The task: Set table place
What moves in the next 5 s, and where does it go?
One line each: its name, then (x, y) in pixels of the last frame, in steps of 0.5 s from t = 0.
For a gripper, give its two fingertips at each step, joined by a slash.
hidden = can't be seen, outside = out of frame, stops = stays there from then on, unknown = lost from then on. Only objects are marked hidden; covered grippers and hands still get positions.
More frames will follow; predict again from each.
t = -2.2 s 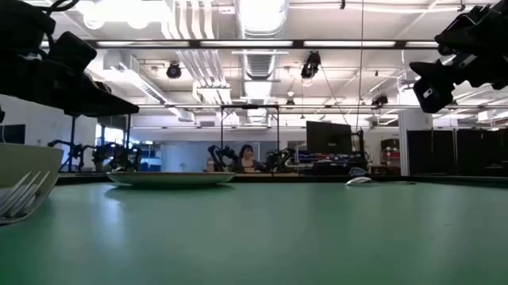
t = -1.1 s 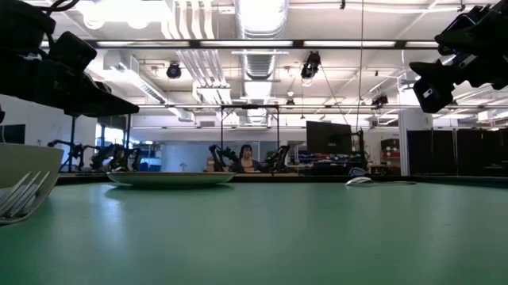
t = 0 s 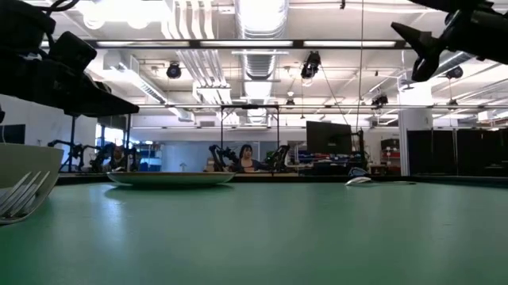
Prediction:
pale plate with brown rim: (171, 179) (171, 179) (171, 179) (171, 179) (171, 179) (171, 179) (171, 179) (171, 179) (171, 179) (179, 179) (189, 180)
robot's left gripper: (133, 116)/(129, 115) (139, 98)/(138, 104) (136, 93)/(139, 81) (132, 92)/(135, 80) (134, 82)/(136, 69) (148, 50)/(153, 41) (173, 98)/(178, 92) (149, 137)/(153, 136) (139, 155)/(139, 155) (143, 174)/(143, 174) (160, 175)/(160, 175)
robot's right gripper: outside/(391, 24) (381, 26)/(382, 42) (360, 50)/(370, 64) (349, 40)/(362, 51) (351, 29)/(364, 37) (344, 57)/(358, 61) (336, 62)/(351, 66) (342, 60)/(357, 64) (351, 71)/(354, 72) (349, 81)/(350, 81) (347, 91)/(347, 91)

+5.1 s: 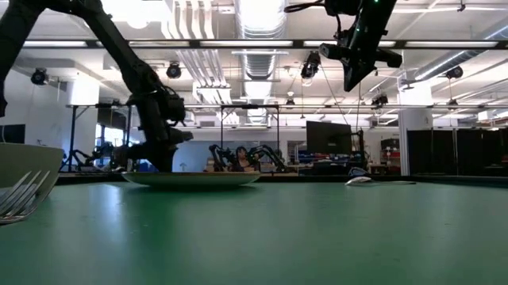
pale plate with brown rim: (191, 180) (221, 181) (241, 183) (257, 184) (257, 184) (260, 184) (266, 185) (274, 189) (276, 192) stops
robot's left gripper: (166, 174)/(166, 174) (185, 181)/(185, 181) (190, 183)/(190, 183) (196, 142)/(196, 142) (193, 160)/(193, 160) (201, 174)/(201, 174) (202, 171)/(202, 171) (197, 172)/(197, 172) (180, 179)/(180, 179) (193, 149)/(193, 149) (202, 113)/(202, 113)
robot's right gripper: (347, 91)/(347, 91) (352, 89)/(352, 89) (350, 93)/(350, 93) (353, 123)/(353, 123) (350, 146)/(350, 146) (344, 167)/(344, 167) (340, 183)/(340, 183) (356, 182)/(357, 182) (365, 180)/(365, 180) (335, 169)/(335, 169) (366, 153)/(366, 153)

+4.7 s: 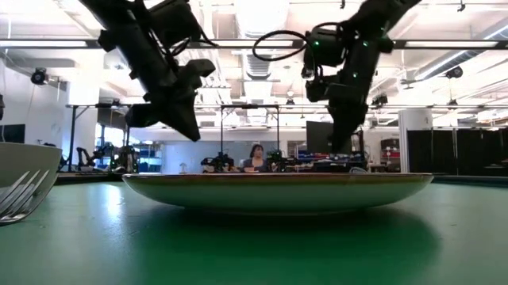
white bowl: (17, 173) (17, 173) (17, 173) (17, 173) (17, 173) (17, 173) (17, 173) (17, 173) (19, 173) (39, 168) (106, 145)
robot's left gripper: (197, 135)/(197, 135) (210, 92)/(210, 92) (210, 74)/(210, 74) (209, 77)/(209, 77) (193, 98)/(193, 98) (105, 128)/(107, 128) (56, 123)/(48, 119) (54, 145)/(44, 143) (52, 163)/(42, 162) (56, 168)/(56, 168) (110, 129)/(110, 129)
robot's right gripper: (336, 151)/(336, 151) (375, 160)/(376, 160) (372, 176)/(370, 175) (379, 186)/(377, 184) (373, 184)/(372, 183) (370, 177)/(371, 174) (365, 168)/(367, 166) stops

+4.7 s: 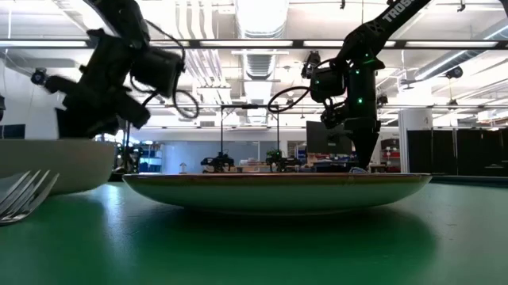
white bowl: (49, 166) (144, 131) (227, 106) (259, 119) (263, 127) (280, 140) (275, 150) (271, 150) (268, 148) stops
robot's left gripper: (68, 160)/(68, 160) (136, 121)/(136, 121) (198, 130)/(198, 130) (213, 137)/(213, 137) (216, 141)/(216, 141) (223, 145)/(225, 144) (216, 145)/(222, 141) (197, 145)/(203, 142) (182, 139)/(187, 135) (198, 145)/(204, 142) (234, 141)/(241, 137)
robot's right gripper: (363, 168)/(366, 166) (362, 167)/(367, 166) (363, 134)/(367, 137) (391, 130)/(399, 135) (387, 127)/(395, 134) (382, 129)/(391, 135) (381, 129)/(390, 135) stops

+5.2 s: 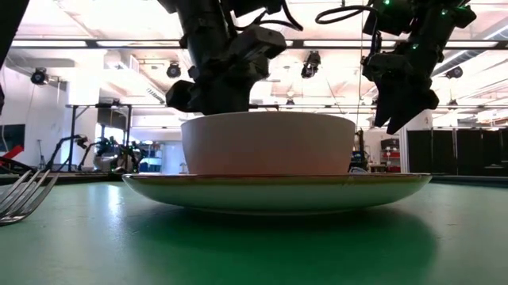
white bowl: (268, 146) (268, 146) (275, 147) (281, 148) (286, 148) stops
robot's left gripper: (234, 138)/(240, 135) (172, 70)/(174, 62) (158, 133)/(158, 133) (203, 139)/(203, 139) (153, 125)/(153, 125) (150, 60)/(150, 60) (130, 87)/(130, 87) (132, 91)/(132, 91) (137, 95)/(137, 95) stops
robot's right gripper: (379, 127)/(389, 134) (379, 127)/(390, 134) (380, 126)/(390, 134) (381, 126)/(391, 134) (397, 131)/(405, 135) (374, 134)/(375, 134) (371, 148)/(371, 148) (379, 164)/(375, 162) (372, 170)/(369, 167) (373, 181)/(370, 178) (360, 183)/(359, 181)

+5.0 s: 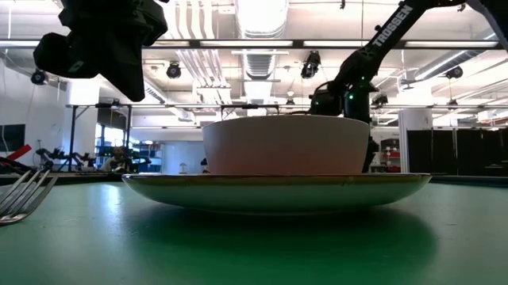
metal spoon: hidden hidden hidden hidden hidden hidden hidden hidden (310, 59) (279, 7) hidden
robot's left gripper: (139, 96)/(139, 96) (139, 99)/(139, 99) (140, 98)/(140, 98) (143, 97)/(143, 97) (143, 97)/(143, 97) (142, 97)/(142, 97) (142, 97)/(142, 97) (141, 99)/(141, 99) (170, 91)/(170, 91) (249, 28)/(249, 28) outside
robot's right gripper: (360, 183)/(359, 181) (360, 184)/(360, 184) (342, 171)/(342, 171) (329, 169)/(328, 169) (335, 183)/(334, 183) (325, 186)/(325, 185) (325, 183)/(326, 183) (315, 133)/(315, 134) (296, 59)/(296, 60) outside outside

